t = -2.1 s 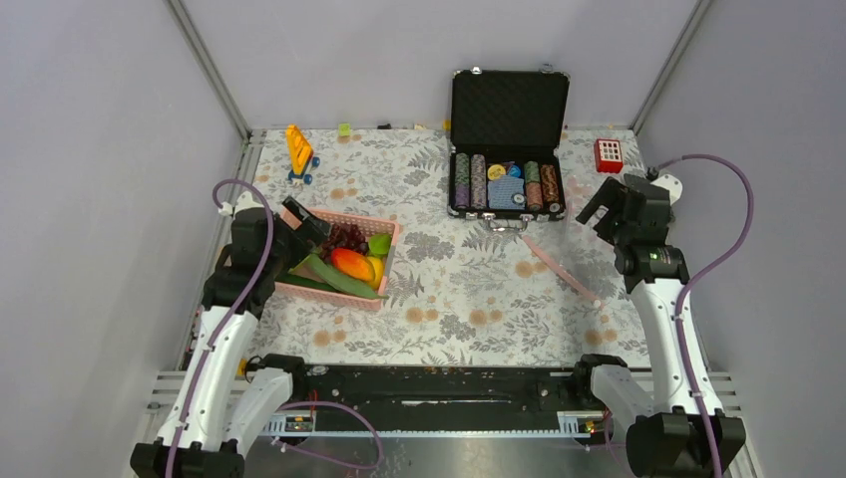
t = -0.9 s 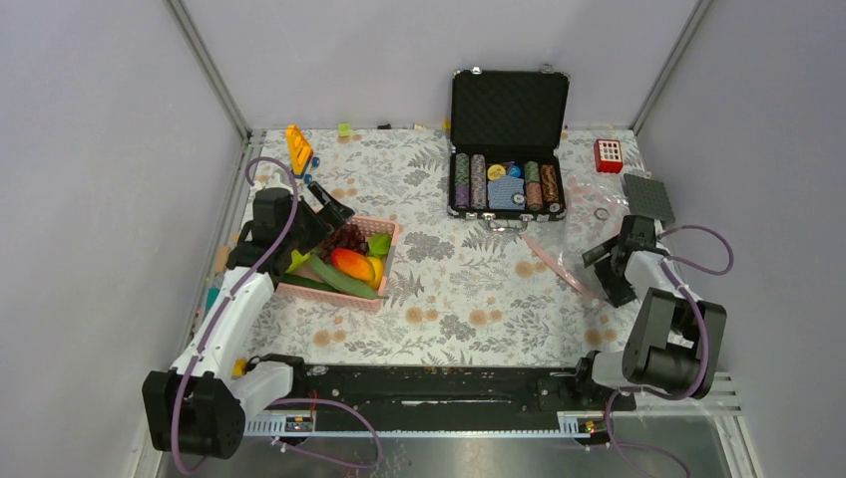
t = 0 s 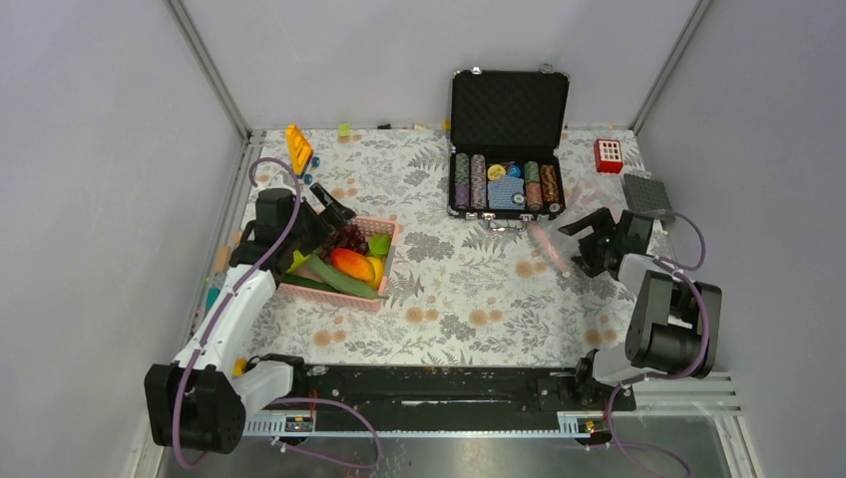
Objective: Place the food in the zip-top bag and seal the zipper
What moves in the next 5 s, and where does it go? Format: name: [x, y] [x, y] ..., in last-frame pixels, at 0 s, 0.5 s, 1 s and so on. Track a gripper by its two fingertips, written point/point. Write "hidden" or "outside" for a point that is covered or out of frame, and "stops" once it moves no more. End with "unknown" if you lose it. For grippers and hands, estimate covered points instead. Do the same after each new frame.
clear zip-top bag with pink zipper: [576, 227] [572, 219] [568, 204] [540, 198] [515, 233] [496, 245] [478, 257] [450, 271] [450, 272] [451, 273] [456, 278]
robot's left gripper: [327, 235]/[353, 213] [328, 234]/[354, 213] [329, 235]/[355, 214] [334, 233]/[360, 213] [414, 251]/[437, 260] [457, 266]/[478, 291] [461, 277]/[462, 277] [424, 287]/[424, 287] [443, 290]/[444, 290] [463, 297]/[463, 297] [469, 297]/[469, 298]
robot's right gripper: [561, 228]/[573, 256] [550, 215]/[559, 237] [561, 213]/[561, 213] [585, 193]/[585, 193] [509, 226]/[509, 226] [491, 232]/[491, 232] [474, 233]/[476, 233] [483, 246]/[512, 240] [468, 260]/[484, 241] [461, 262]/[469, 253] [465, 254]/[465, 254]

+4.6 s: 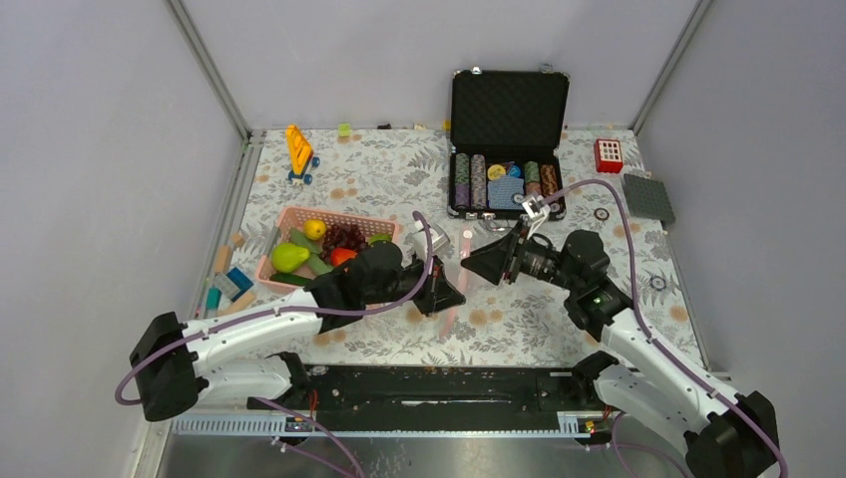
clear zip-top bag with pink zipper: [451, 273] [458, 279] [465, 285] [468, 282] [469, 275] [474, 254] [453, 239] [437, 232] stops
robot's left gripper: [465, 299]/[465, 299] [469, 296]/[470, 298] [454, 291]/[467, 304] [475, 286]/[490, 301] [478, 295]/[481, 297] [473, 287]/[473, 288] [439, 268]/[440, 268] stops
robot's right gripper: [461, 261]/[467, 255] [469, 255]/[469, 255] [489, 262]/[489, 262] [489, 255]/[489, 255] [491, 250]/[491, 250] [482, 264]/[512, 258] [456, 304]/[472, 286] [450, 302]/[468, 286] [451, 294]/[472, 278] [447, 295]/[466, 279] [440, 289]/[458, 274]

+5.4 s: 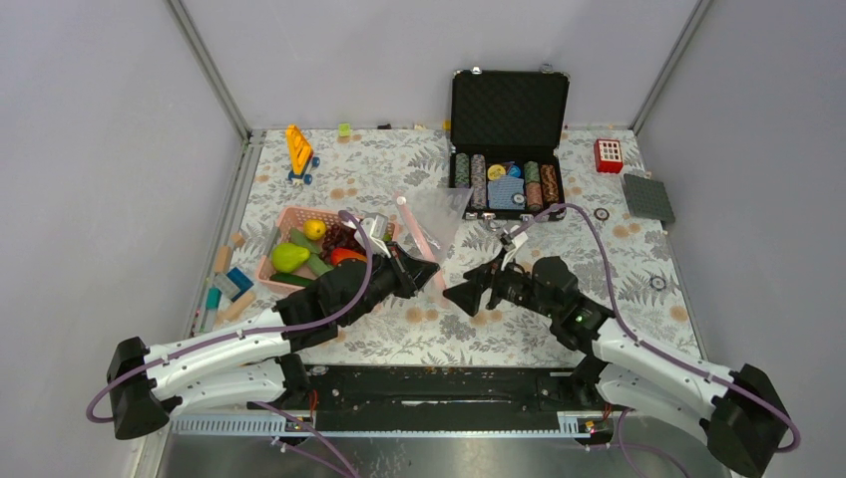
clear zip-top bag with pink zipper: [432, 230] [430, 232] [426, 238] [434, 254] [448, 258] [457, 257] [457, 257] [457, 257] [459, 255] [462, 255] [455, 257]
robot's left gripper: [437, 265]/[438, 265] [436, 265]/[437, 265] [435, 265]/[436, 265] [445, 277]/[445, 277] [457, 282]/[457, 282] stops
robot's right gripper: [444, 291]/[463, 275] [448, 297]/[468, 281] [443, 298]/[463, 281] [443, 304]/[457, 286] [457, 307]/[472, 290] [464, 316]/[480, 297] [459, 319]/[474, 300] [463, 320]/[476, 300] [457, 319]/[472, 302] [457, 311]/[473, 295] [453, 302]/[468, 288]

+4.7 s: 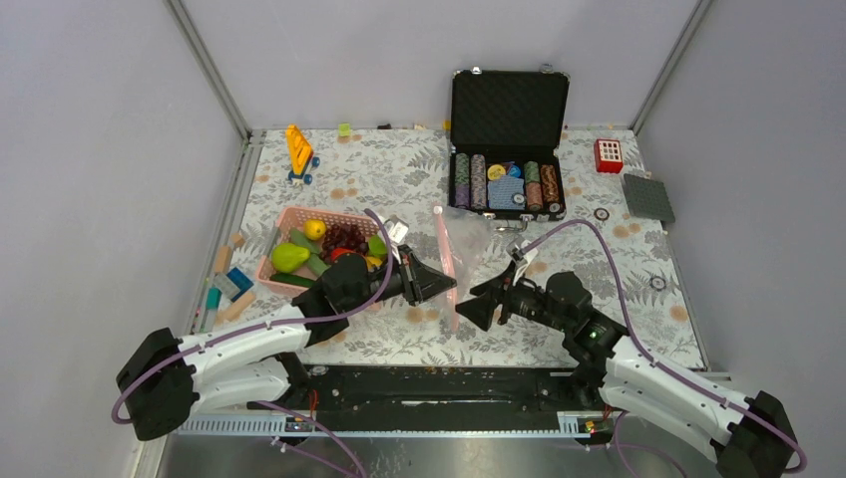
clear zip-top bag with pink zipper: [461, 256] [449, 257] [451, 255] [459, 255] [463, 260] [458, 259] [454, 257] [449, 254] [444, 245] [465, 232] [501, 240]
robot's left gripper: [456, 280]/[456, 281] [453, 273]/[453, 273] [445, 270]/[449, 270] [424, 264]/[455, 267] [427, 260]/[459, 264] [443, 261]/[463, 264] [449, 258]/[449, 258] [447, 258]/[447, 258] [438, 248]/[439, 248] [413, 219]/[415, 219] [436, 245]/[471, 256]
robot's right gripper: [455, 306]/[470, 290] [451, 297]/[463, 286] [447, 291]/[447, 291] [458, 272]/[458, 272] [462, 279]/[462, 279] [466, 280]/[466, 280] [495, 264]/[496, 264] [458, 243]/[493, 236] [461, 236]/[471, 235] [512, 228]/[512, 228] [544, 237]/[544, 237]

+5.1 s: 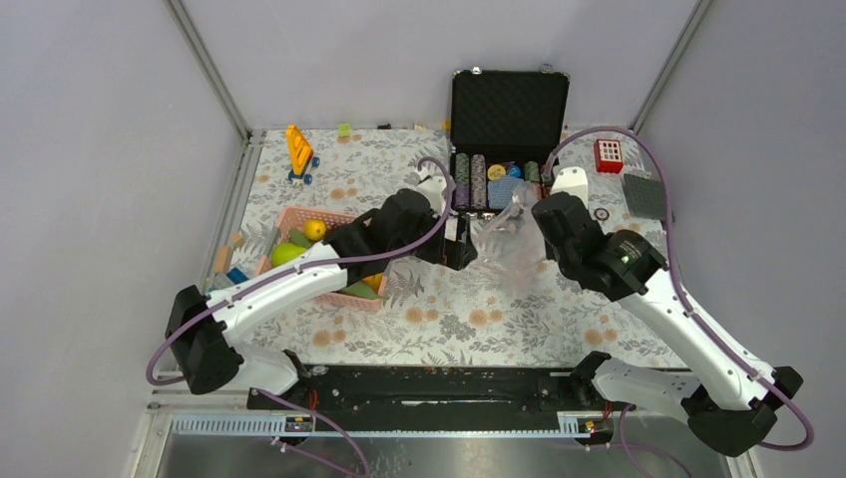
clear zip-top bag with pink zipper: [512, 243] [537, 261] [529, 260] [524, 260] [523, 261] [521, 261] [515, 258] [509, 260] [504, 263] [498, 266] [493, 268]
red-orange mango: [350, 263] [350, 263] [350, 263] [351, 262] [353, 259] [373, 267] [455, 277] [476, 271] [475, 261] stops
robot's left gripper: [441, 241]/[476, 253] [383, 236]/[421, 241] [333, 263]/[371, 249] [334, 273]/[363, 252] [343, 262]/[359, 250] [384, 249]/[401, 246] [471, 268]/[480, 278] [483, 264]/[496, 269] [474, 255]/[489, 256] [464, 240]/[481, 239] [455, 243]/[485, 245]
robot's right gripper: [561, 233]/[561, 233] [556, 236]/[556, 236] [517, 247]/[517, 247] [516, 247]/[516, 247] [517, 249]/[517, 249] [511, 252]/[511, 252] [504, 249]/[504, 249] [502, 252]/[502, 252] [489, 255]/[489, 255] [476, 263]/[476, 263] [480, 257]/[480, 257]

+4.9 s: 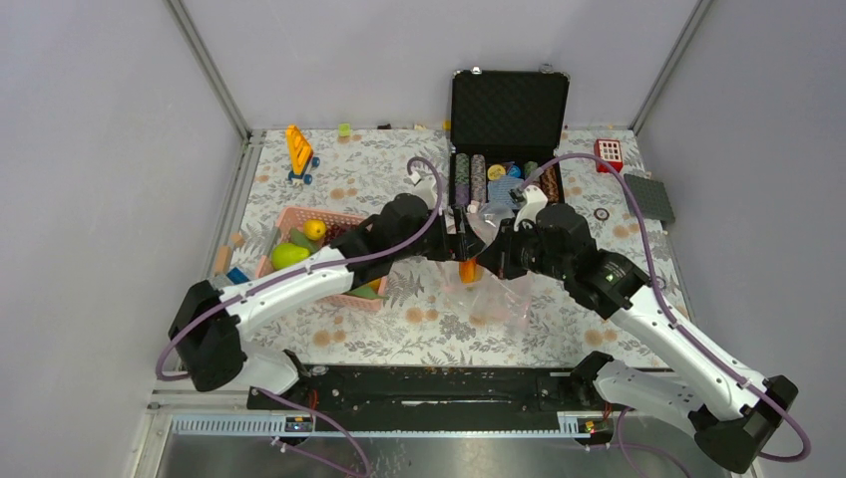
red-orange mango: [469, 259] [488, 274] [507, 289] [508, 288] [508, 288] [508, 288] [508, 288] [508, 289] [508, 289] [516, 293] [513, 294]
yellow corn cob: [315, 230] hidden hidden hidden [315, 230] [316, 232] [312, 212] [405, 223] [470, 245] [477, 243] [480, 257]
robot's left gripper: [457, 244]/[485, 246] [441, 245]/[472, 255] [349, 239]/[385, 226] [308, 253]/[340, 230] [294, 238]/[320, 212] [309, 240]/[324, 225] [306, 229]/[317, 218] [397, 222]/[407, 223] [458, 251]/[462, 257] [465, 250]/[476, 251] [467, 254]/[489, 256]
robot's right gripper: [477, 258]/[477, 258] [492, 257]/[492, 257] [501, 256]/[501, 256] [501, 258]/[501, 258] [503, 258]/[503, 258] [506, 259]/[506, 259] [506, 258]/[506, 258] [505, 260]/[505, 260] [502, 262]/[502, 262] stops

